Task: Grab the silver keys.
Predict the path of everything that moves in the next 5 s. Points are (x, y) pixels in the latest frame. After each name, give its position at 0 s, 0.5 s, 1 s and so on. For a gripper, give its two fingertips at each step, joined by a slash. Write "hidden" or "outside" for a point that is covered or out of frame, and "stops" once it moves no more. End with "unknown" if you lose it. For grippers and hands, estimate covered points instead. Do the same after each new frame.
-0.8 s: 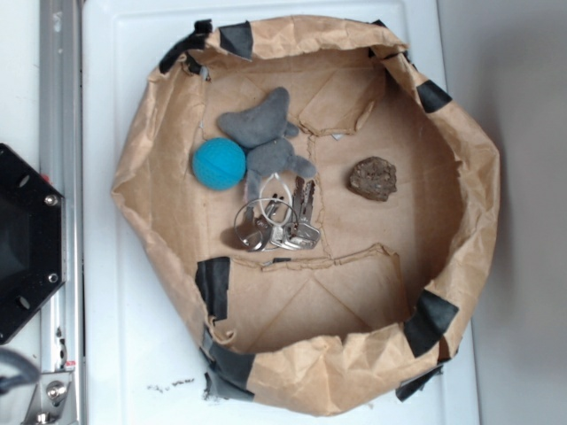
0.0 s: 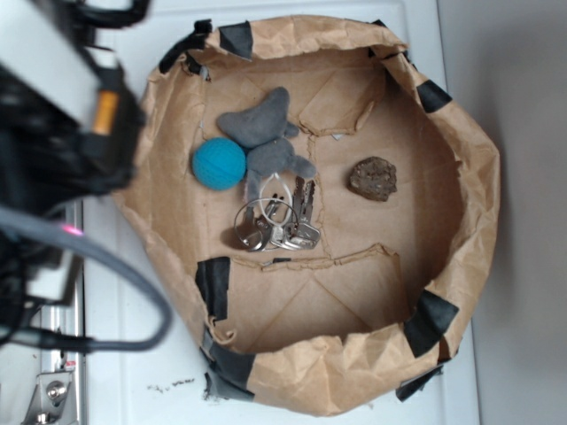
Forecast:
brown rock: (373, 179) (373, 179) (373, 179) (373, 179) (374, 178) (376, 176) (379, 182) (382, 187) stops
black robot gripper: outside outside outside (288, 146)/(350, 182) (278, 161)/(338, 197) (266, 180)/(322, 217) (261, 193)/(315, 230) (256, 202)/(309, 239) (249, 206)/(292, 236) (249, 213)/(268, 226) (264, 202)/(277, 211)

